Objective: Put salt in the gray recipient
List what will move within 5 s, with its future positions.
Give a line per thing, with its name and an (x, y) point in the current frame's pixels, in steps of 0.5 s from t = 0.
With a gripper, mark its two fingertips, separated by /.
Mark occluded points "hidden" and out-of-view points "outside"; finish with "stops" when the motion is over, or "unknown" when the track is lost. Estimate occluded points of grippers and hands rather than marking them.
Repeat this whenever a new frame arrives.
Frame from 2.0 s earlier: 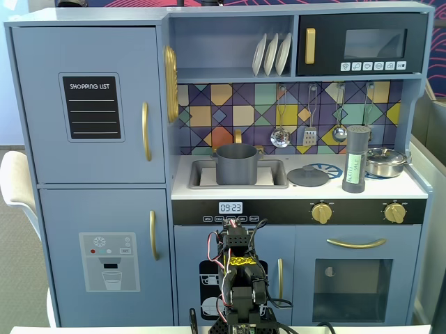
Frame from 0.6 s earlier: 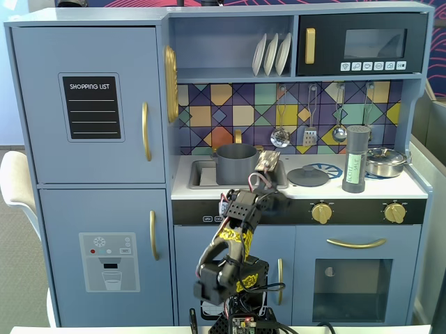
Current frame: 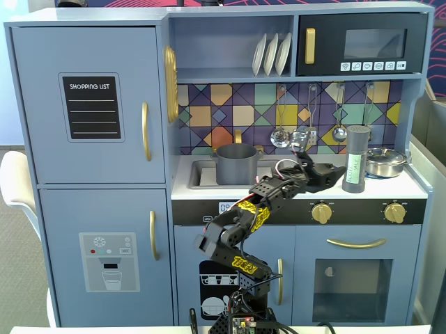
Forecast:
gray salt shaker with green label: (355, 159) (355, 159) (355, 159) (355, 159) (355, 149) (289, 126) (230, 116) (215, 111) (213, 109) (213, 109) (210, 111)
black robot gripper: (346, 168)/(342, 167) (362, 163)/(341, 163) (371, 158)/(348, 154) (374, 154)/(351, 153) (370, 146)/(348, 143) (301, 129)/(281, 120) (234, 127)/(231, 105) (214, 124)/(223, 100) (210, 122)/(224, 99) (209, 121)/(224, 99) (206, 123)/(221, 101)

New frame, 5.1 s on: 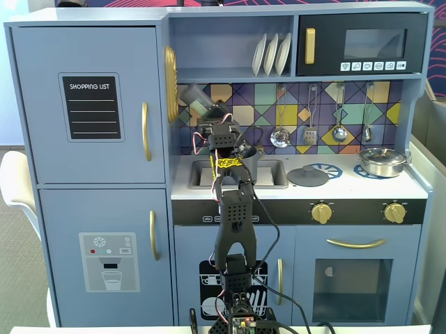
gray salt shaker with green label: (210, 111) (252, 117) (295, 123) (337, 129) (348, 154) (353, 159) stops
black robot gripper: (206, 124)/(221, 102) (254, 127)/(257, 110) (303, 131)/(294, 119) (352, 134)/(330, 128) (365, 150)/(342, 147) (369, 154)/(346, 152) (371, 153)/(347, 151) (363, 158)/(342, 156) (312, 183)/(306, 179) (239, 202)/(234, 202) (236, 216)/(231, 216)

